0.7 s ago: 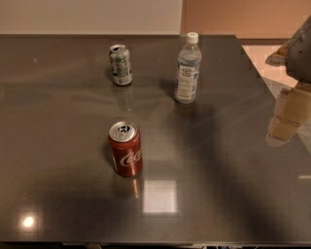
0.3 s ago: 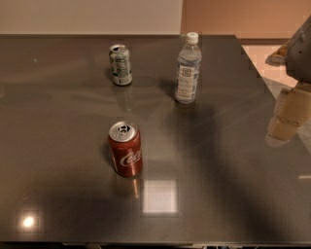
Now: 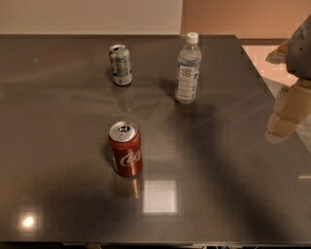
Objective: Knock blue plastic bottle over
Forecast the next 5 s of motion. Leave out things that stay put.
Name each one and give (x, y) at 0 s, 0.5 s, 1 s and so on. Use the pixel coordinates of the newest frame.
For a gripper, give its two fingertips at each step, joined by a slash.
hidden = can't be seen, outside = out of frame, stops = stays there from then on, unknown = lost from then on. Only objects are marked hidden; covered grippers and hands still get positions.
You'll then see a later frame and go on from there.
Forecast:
clear plastic water bottle: (188, 71) (188, 71) (188, 71) (188, 71) (188, 71) (188, 71) (188, 71) (188, 71) (187, 69) (190, 68) (195, 73)
robot gripper: (272, 139)/(268, 59) (261, 124)/(265, 53) (246, 108)/(257, 46) (230, 93)/(245, 41) (214, 83)/(232, 39) (201, 81)/(218, 41) (191, 79)/(207, 42) (185, 74)/(192, 52) (183, 70)/(188, 57) (184, 71)/(188, 57) (188, 78)/(190, 61)

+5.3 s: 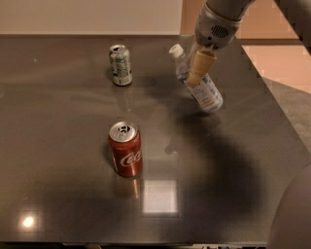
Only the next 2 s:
clear plastic water bottle: (198, 81) (195, 90) (192, 95) (190, 97) (188, 99)
robot gripper: (190, 86)/(191, 70) (187, 95)/(188, 79) (184, 100)/(185, 84) (182, 103)/(182, 86) (179, 106)/(179, 89)

